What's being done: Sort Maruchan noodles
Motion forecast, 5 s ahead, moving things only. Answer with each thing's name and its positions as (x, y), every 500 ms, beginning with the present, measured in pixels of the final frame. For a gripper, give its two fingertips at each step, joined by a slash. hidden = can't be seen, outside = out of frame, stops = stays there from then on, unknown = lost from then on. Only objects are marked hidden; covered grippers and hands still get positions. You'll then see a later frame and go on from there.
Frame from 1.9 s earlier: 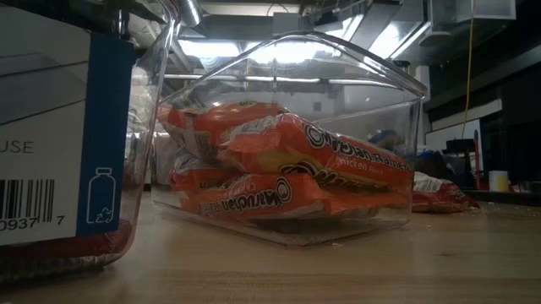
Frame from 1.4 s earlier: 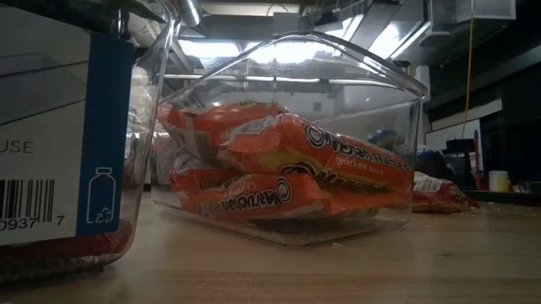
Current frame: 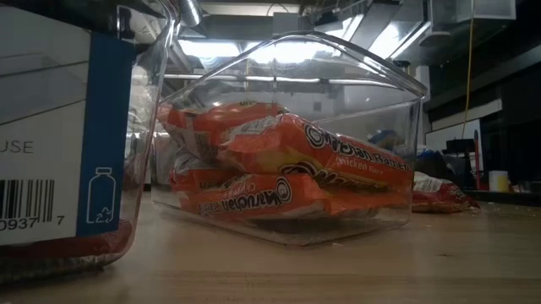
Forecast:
left gripper: (38, 135)/(93, 135) (38, 133)/(93, 133) (38, 132)/(93, 132) (38, 129)/(93, 129) (38, 125)/(93, 125) (37, 113)/(93, 113) (36, 91)/(93, 91) (35, 68)/(93, 68) (34, 55)/(93, 55) outside outside

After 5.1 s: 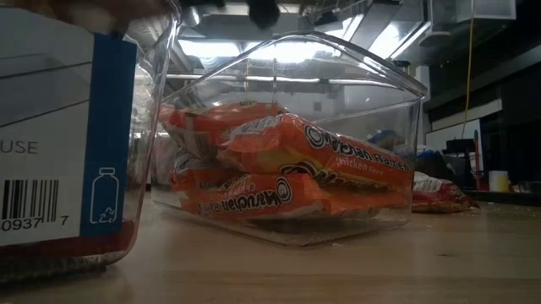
clear plastic bin with white and blue label: (73, 135) (73, 135) (73, 135) (73, 135) (77, 135) (81, 135) stops
red Maruchan ramen packet: (101, 8) (106, 41) (106, 41) (106, 41) (98, 44) (90, 47) (83, 51) (79, 44) (69, 35) (43, 22) (50, 29)
left gripper: outside outside outside outside outside outside (34, 21)/(127, 55) (31, 16)/(122, 41) (28, 14)/(116, 32) (21, 17)/(107, 44) (23, 17)/(108, 42)

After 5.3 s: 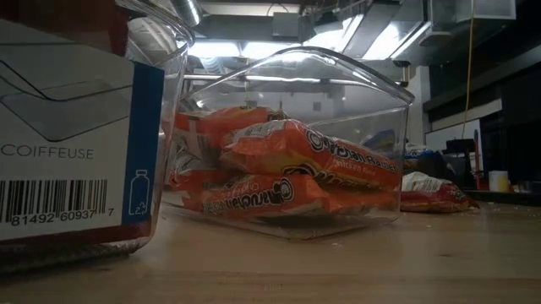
red Maruchan ramen packet: (429, 193) (429, 193) (429, 193) (429, 193) (429, 193) (429, 193) (429, 193) (427, 194) (424, 195) (423, 191) (399, 154)
red Maruchan ramen packet: (55, 38) (63, 55) (73, 64) (83, 73) stops
left gripper: (25, 17)/(106, 38) (30, 21)/(106, 38) (33, 27)/(111, 42) (37, 33)/(117, 46) (38, 34)/(118, 46) (38, 34)/(118, 46) (38, 34)/(118, 46) (34, 30)/(109, 39) (30, 25)/(97, 30) stops
right gripper: outside outside outside outside outside (424, 71)/(441, 66) (426, 133)/(445, 131) (415, 176)/(433, 191) (409, 185)/(426, 209) (410, 183)/(420, 198) (407, 150)/(418, 154)

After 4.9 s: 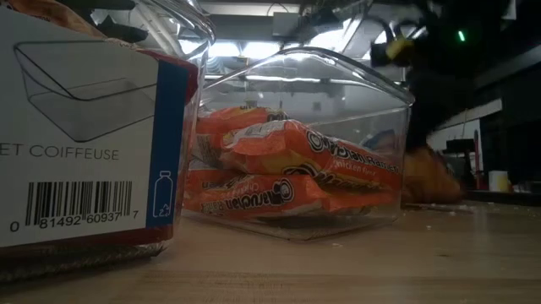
clear plastic bin with white and blue label: (95, 135) (95, 135) (95, 135) (95, 135) (95, 135) (98, 135) (113, 133) stops
red Maruchan ramen packet: (424, 176) (300, 68) (225, 3) hidden hidden hidden (66, 35) stops
red Maruchan ramen packet: (85, 74) (85, 74) (85, 74) (85, 74) (85, 74) (96, 78) (144, 91) stops

